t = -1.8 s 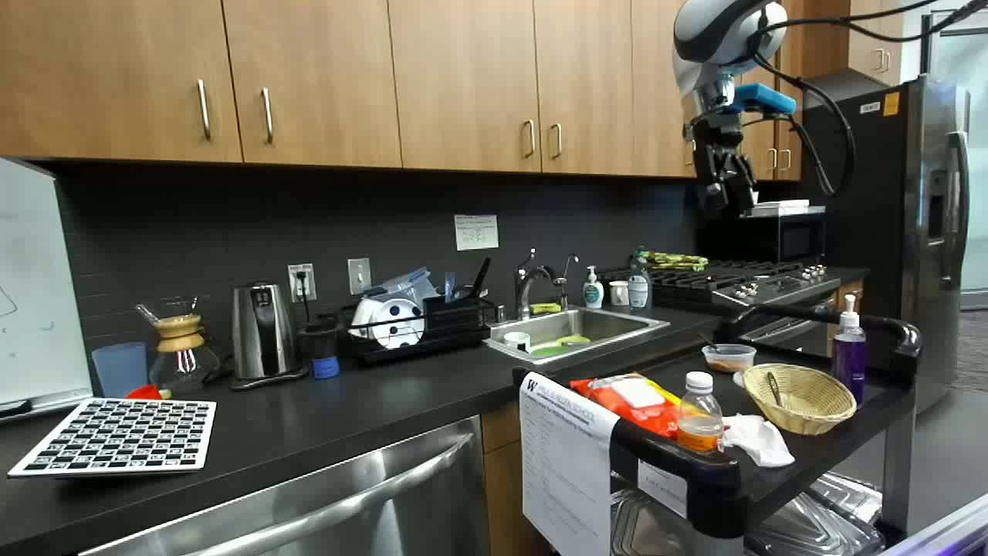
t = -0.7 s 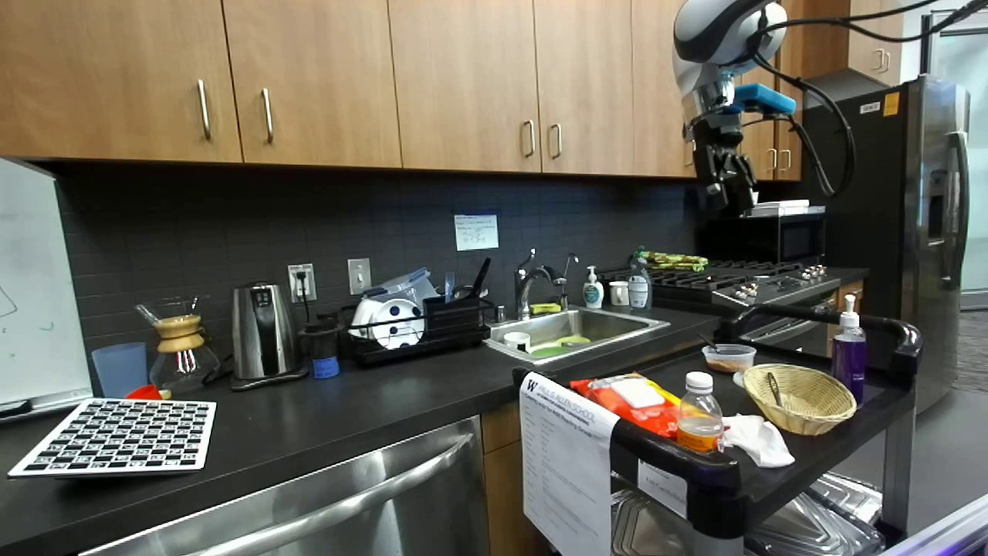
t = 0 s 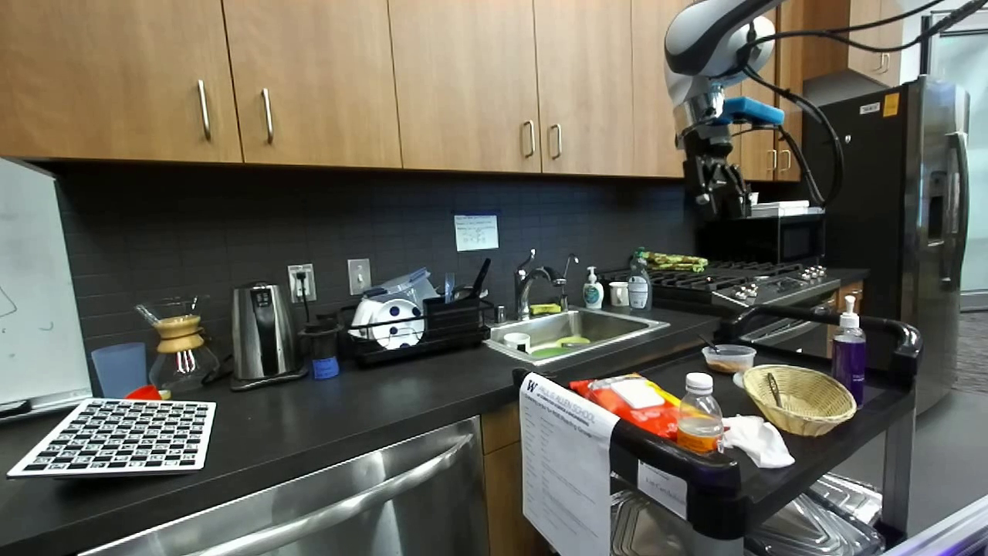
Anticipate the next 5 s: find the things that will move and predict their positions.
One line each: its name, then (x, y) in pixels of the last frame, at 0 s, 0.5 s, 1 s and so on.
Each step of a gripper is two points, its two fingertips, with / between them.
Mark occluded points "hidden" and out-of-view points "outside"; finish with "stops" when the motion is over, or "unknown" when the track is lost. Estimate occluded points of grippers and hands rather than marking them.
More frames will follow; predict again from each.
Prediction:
gripper: (735, 220)/(709, 220) (688, 233)/(656, 236) (690, 233)/(653, 242) (701, 242)/(663, 252) (694, 268)/(661, 270) (703, 290)/(675, 291) (707, 310)/(679, 312) (720, 316)/(691, 318) (722, 335)/(693, 338) (720, 355)/(692, 358) (712, 366)/(686, 367)

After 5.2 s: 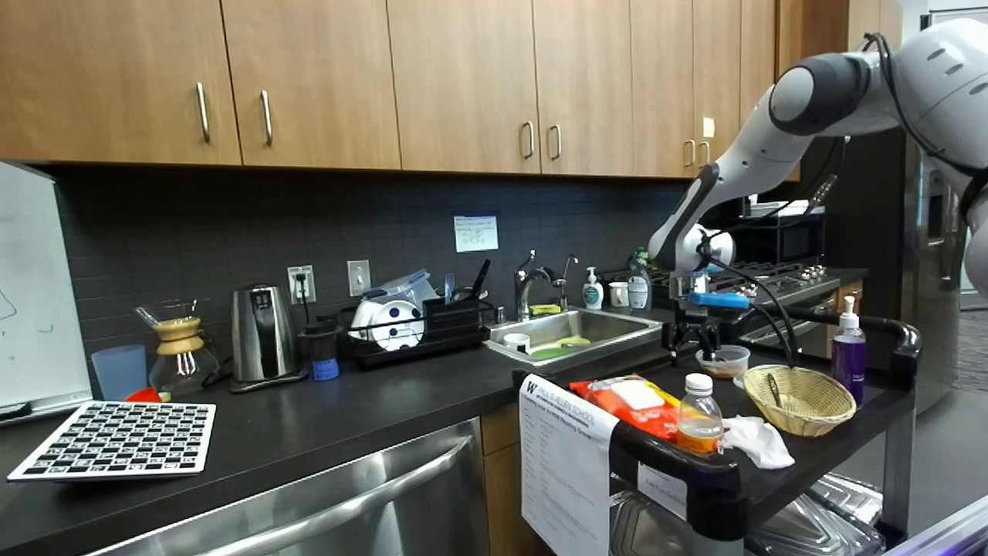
clear plastic bowl: (722, 360) (712, 365) (687, 374) (690, 387) (709, 396) stops
black plastic utensil: (716, 358) (702, 362) (676, 368) (672, 376) (687, 382) stops
gripper: (707, 368)/(678, 367) (693, 370)/(663, 366) (673, 377)/(643, 371) (696, 401)/(663, 393) (720, 406)/(687, 398) (697, 383)/(668, 376) (673, 345)/(641, 341) (663, 310)/(622, 311) (668, 302)/(625, 311) (675, 314)/(634, 326) (680, 324)/(641, 338)

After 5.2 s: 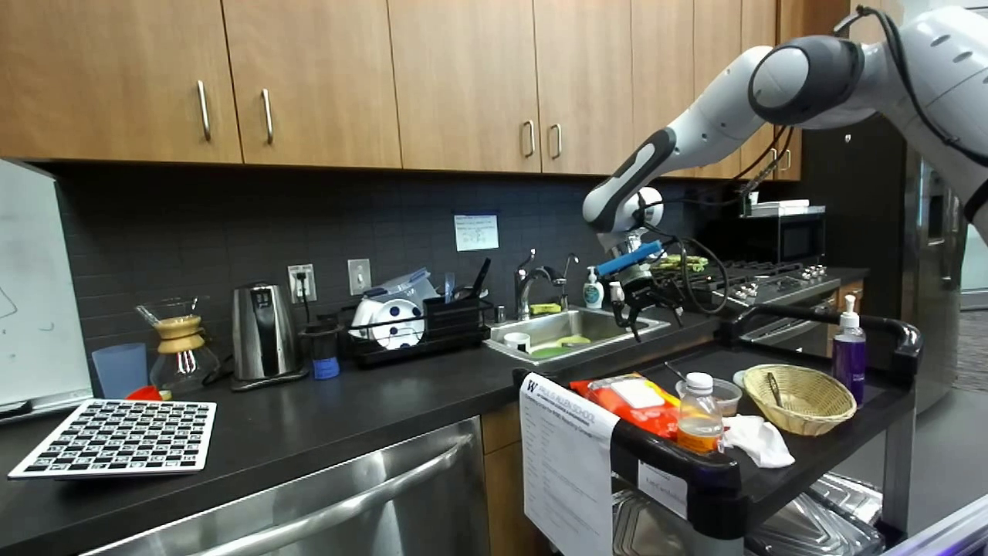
gripper: (681, 327)/(642, 341) (681, 331)/(644, 346) (686, 331)/(649, 347) (692, 331)/(657, 349) (696, 343)/(661, 361) (702, 352)/(667, 372) (706, 354)/(671, 374) (706, 357)/(674, 376) (706, 359)/(675, 377) (697, 362)/(673, 376) (696, 361)/(672, 376)

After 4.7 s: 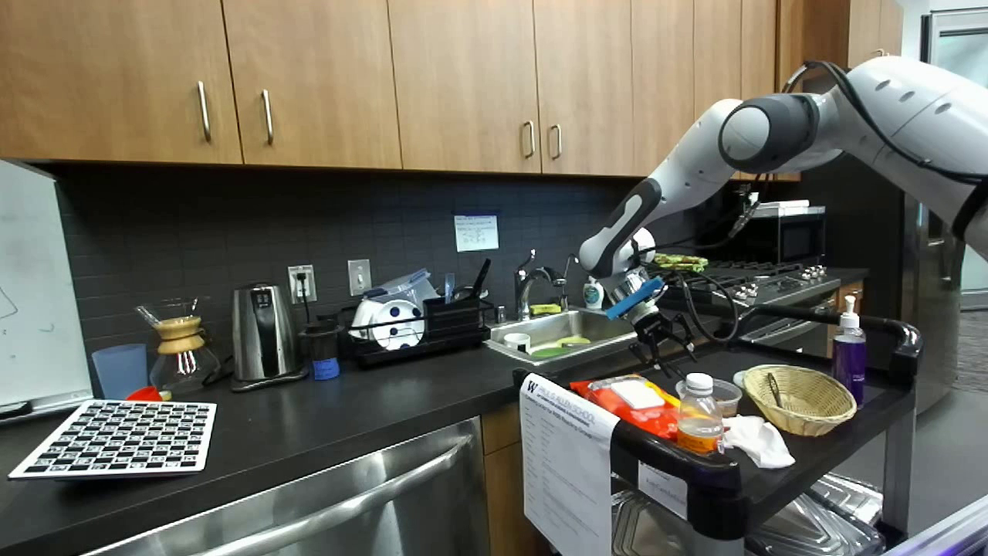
gripper: (696, 362)/(672, 376) (697, 361)/(671, 376) (697, 361)/(672, 376) (697, 364)/(678, 375) (694, 367)/(682, 374) (690, 370)/(687, 372) (697, 364)/(678, 375) (702, 350)/(667, 370) (711, 342)/(679, 365) stops

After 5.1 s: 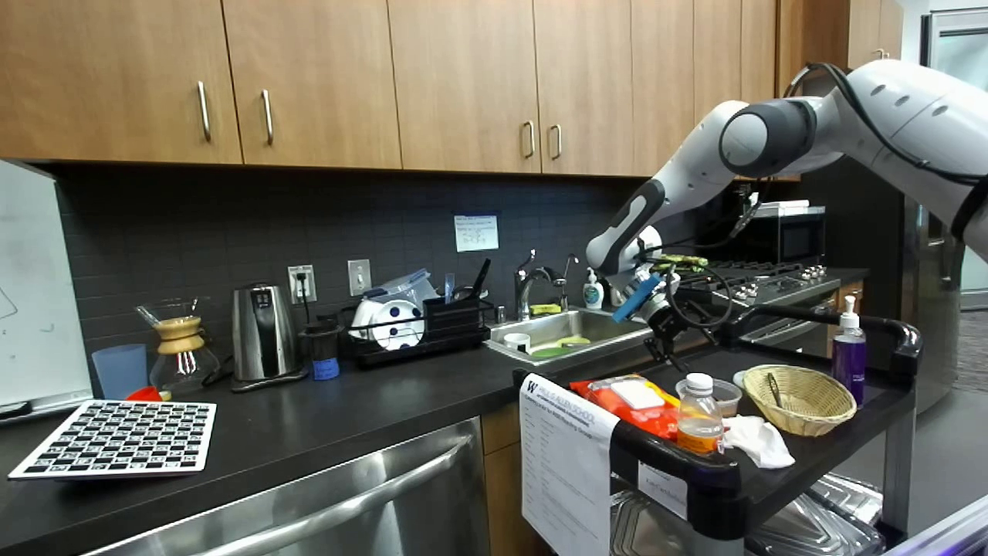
gripper: (716, 344)/(686, 369) (718, 348)/(688, 374) (720, 348)/(691, 373) (724, 347)/(696, 372) (721, 358)/(705, 372) (721, 359)/(701, 377) (721, 356)/(692, 381) (728, 354)/(700, 379) (732, 355)/(706, 378) (730, 358)/(712, 374) (728, 359)/(714, 372)

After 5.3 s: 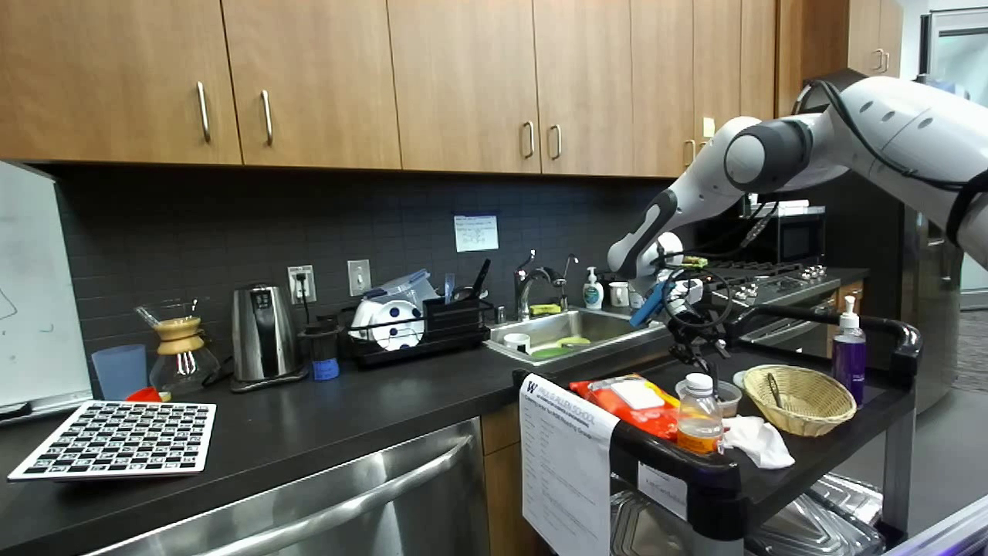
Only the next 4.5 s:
clear plastic bowl: (710, 397) (710, 397) (710, 397) (707, 396) (700, 393) (693, 390) stops
black plastic utensil: (702, 381) (702, 381) (706, 381) (704, 380) (692, 375) (679, 371) (678, 368) (687, 367) stops
gripper: (728, 358)/(713, 372) (726, 361)/(709, 376) (723, 371)/(717, 377) (722, 372)/(718, 376) (714, 373)/(712, 374) (680, 362)/(679, 363) (677, 357)/(675, 357) (688, 353)/(686, 354) (698, 356)/(696, 356) (691, 361)/(689, 362)

